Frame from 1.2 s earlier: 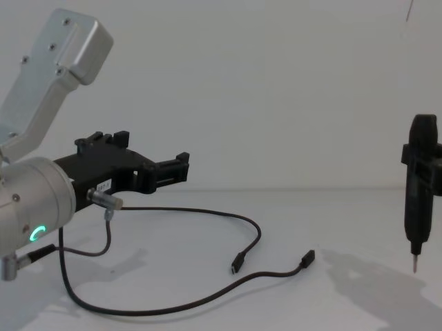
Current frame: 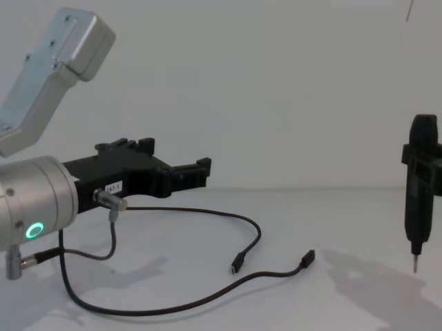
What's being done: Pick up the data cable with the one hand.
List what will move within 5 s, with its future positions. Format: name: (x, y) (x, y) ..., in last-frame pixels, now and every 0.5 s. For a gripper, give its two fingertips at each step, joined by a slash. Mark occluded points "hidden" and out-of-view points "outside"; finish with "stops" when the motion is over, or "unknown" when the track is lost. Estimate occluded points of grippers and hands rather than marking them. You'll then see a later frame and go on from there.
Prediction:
black data cable: (170, 263) (170, 263) (170, 263) (170, 263) (170, 263) (172, 258) (173, 254) (175, 250) (174, 234) (172, 212) (170, 206)
black test pen: (420, 188) (420, 188) (420, 188) (420, 188) (420, 188) (420, 188) (420, 188) (420, 188) (419, 184) (411, 153) (394, 80)
left gripper: (206, 170)/(148, 146) (223, 202)/(171, 176) (240, 234)/(195, 206) (255, 266)/(215, 234) (267, 298)/(230, 259) (261, 287)/(235, 259) (254, 277)/(240, 260) (248, 266)/(245, 261) (244, 221)/(242, 217) (228, 185)/(226, 181) (221, 171)/(219, 167)
right gripper: (423, 161)/(406, 154) (423, 161)/(406, 154) (423, 161)/(406, 154) (423, 161)/(406, 154) (423, 161)/(406, 154) (423, 161)/(406, 154) (423, 161)/(406, 154) (423, 161)/(406, 154) (421, 157)/(405, 150) (413, 125)/(400, 119) (397, 45)/(388, 42)

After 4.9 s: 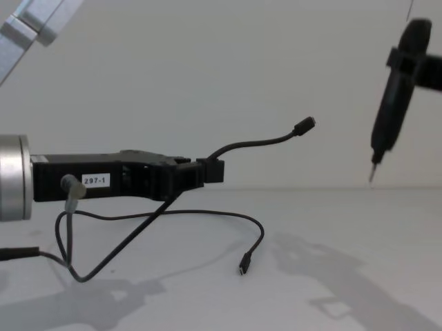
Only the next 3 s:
black test pen: (399, 95) (380, 43) (368, 29) (358, 30) (350, 31) (351, 34) (352, 37)
right gripper: (401, 63)/(391, 58) outside outside outside outside outside (360, 0)/(351, 0)

